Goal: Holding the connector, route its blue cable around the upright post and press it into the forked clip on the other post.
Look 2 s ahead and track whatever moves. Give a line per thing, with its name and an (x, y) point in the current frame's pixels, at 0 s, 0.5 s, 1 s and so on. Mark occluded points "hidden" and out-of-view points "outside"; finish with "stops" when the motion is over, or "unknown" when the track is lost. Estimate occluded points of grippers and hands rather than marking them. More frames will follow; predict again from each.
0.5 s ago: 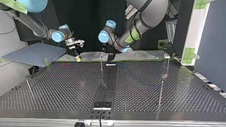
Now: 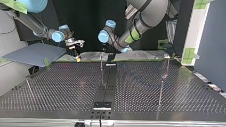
small cable connector: (104, 52) (103, 52) (107, 53) (110, 54) (113, 55)
robot's left gripper: (103, 53) (102, 53) (103, 54) (107, 55) (113, 53)

